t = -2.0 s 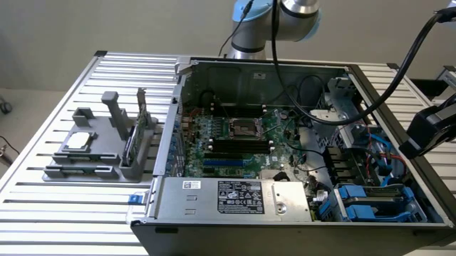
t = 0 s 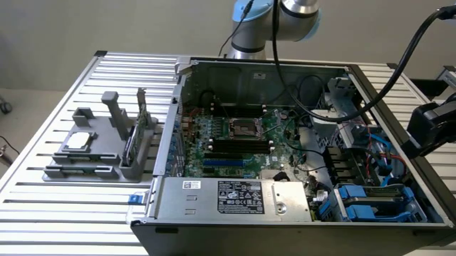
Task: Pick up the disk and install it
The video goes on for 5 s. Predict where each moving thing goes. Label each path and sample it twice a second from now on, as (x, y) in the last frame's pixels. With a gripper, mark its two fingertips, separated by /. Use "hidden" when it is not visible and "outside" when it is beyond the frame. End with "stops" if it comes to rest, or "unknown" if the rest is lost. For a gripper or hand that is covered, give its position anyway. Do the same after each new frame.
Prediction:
gripper: (412, 155)/(403, 158) (413, 156)/(404, 157) (414, 156)/(404, 157) (415, 158)/(404, 157) (414, 160)/(403, 159) (414, 162)/(402, 161) (413, 165)/(402, 163) (413, 168)/(401, 164) (413, 170)/(401, 166) (413, 172)/(401, 168) (414, 179)/(402, 174)

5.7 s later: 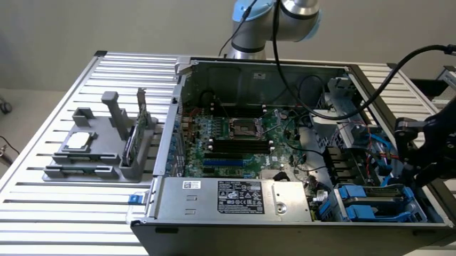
gripper: (412, 184)/(401, 179) (411, 186)/(400, 181) (411, 187)/(399, 181) (407, 187)/(396, 181) (400, 188)/(389, 181) (400, 188)/(390, 181) (400, 188)/(390, 181) (399, 189)/(389, 181) (401, 189)/(391, 181) stops

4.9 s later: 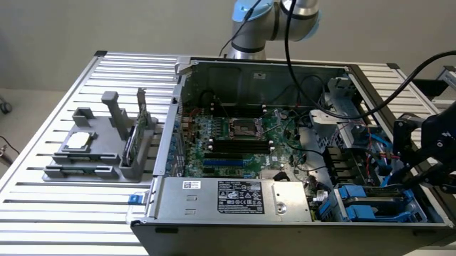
gripper: (401, 187)/(392, 179) (402, 187)/(393, 179) (402, 188)/(393, 180) (402, 188)/(393, 180) (401, 187)/(392, 179) (400, 188)/(392, 179) (400, 188)/(391, 180) (399, 188)/(391, 180) (396, 185)/(393, 182) (396, 183)/(393, 180) (392, 181)/(389, 178)

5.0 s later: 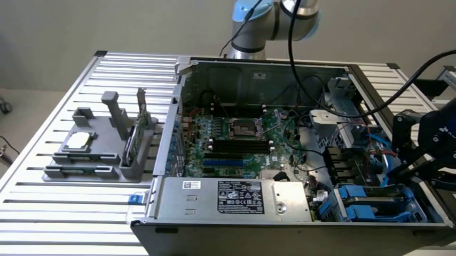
gripper: (392, 181)/(389, 178) (388, 180)/(385, 176) (386, 180)/(383, 176) (384, 179)/(381, 175) (382, 179)/(379, 175) (381, 179)/(378, 176) (382, 179)/(379, 175) (382, 179)/(379, 175) (381, 180)/(379, 176) (380, 181)/(377, 177) (379, 185)/(377, 181)

